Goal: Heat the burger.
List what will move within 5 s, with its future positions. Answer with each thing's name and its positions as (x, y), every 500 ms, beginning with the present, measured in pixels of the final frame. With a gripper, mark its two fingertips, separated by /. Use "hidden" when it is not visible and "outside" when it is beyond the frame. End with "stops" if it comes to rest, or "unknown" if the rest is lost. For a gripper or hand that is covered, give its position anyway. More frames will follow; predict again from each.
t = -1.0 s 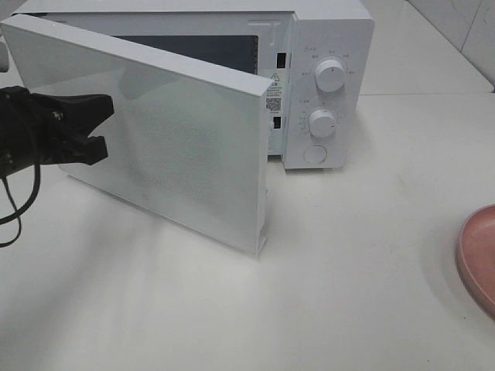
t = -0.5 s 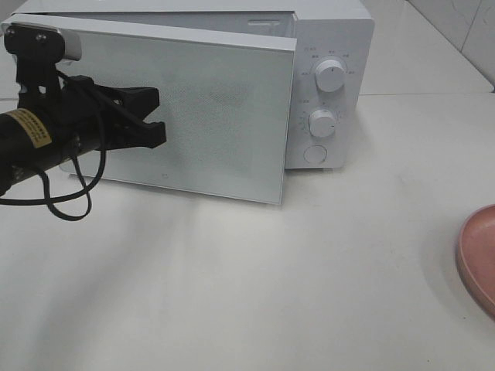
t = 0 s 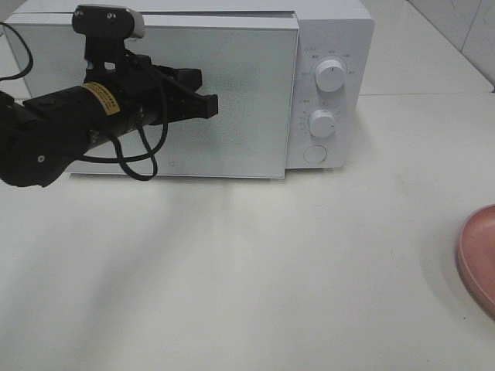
black robot gripper: (201, 80)/(197, 76) (228, 80)/(224, 76) (242, 86)/(236, 82) (227, 131)/(220, 127) (179, 207)/(172, 204) outside outside outside outside outside outside

